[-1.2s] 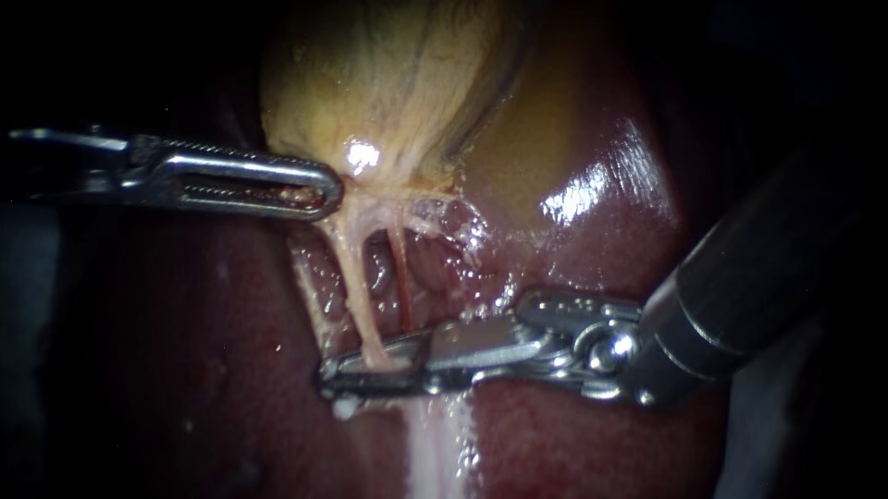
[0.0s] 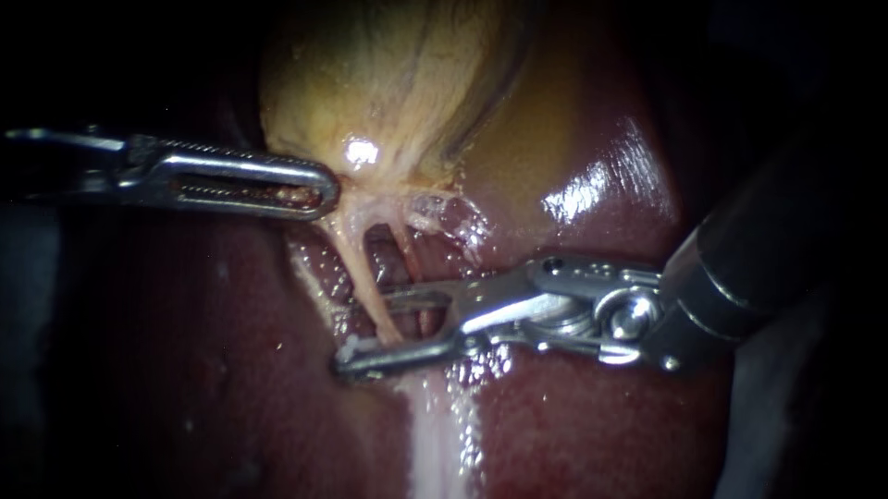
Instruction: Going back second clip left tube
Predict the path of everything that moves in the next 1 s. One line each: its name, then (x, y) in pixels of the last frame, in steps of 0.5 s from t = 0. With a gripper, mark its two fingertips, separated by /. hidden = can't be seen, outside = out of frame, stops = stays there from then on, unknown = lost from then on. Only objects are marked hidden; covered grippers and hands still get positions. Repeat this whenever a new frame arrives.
right gripper: (347, 304)/(336, 369) (425, 270)/(420, 347) (515, 226)/(518, 313)

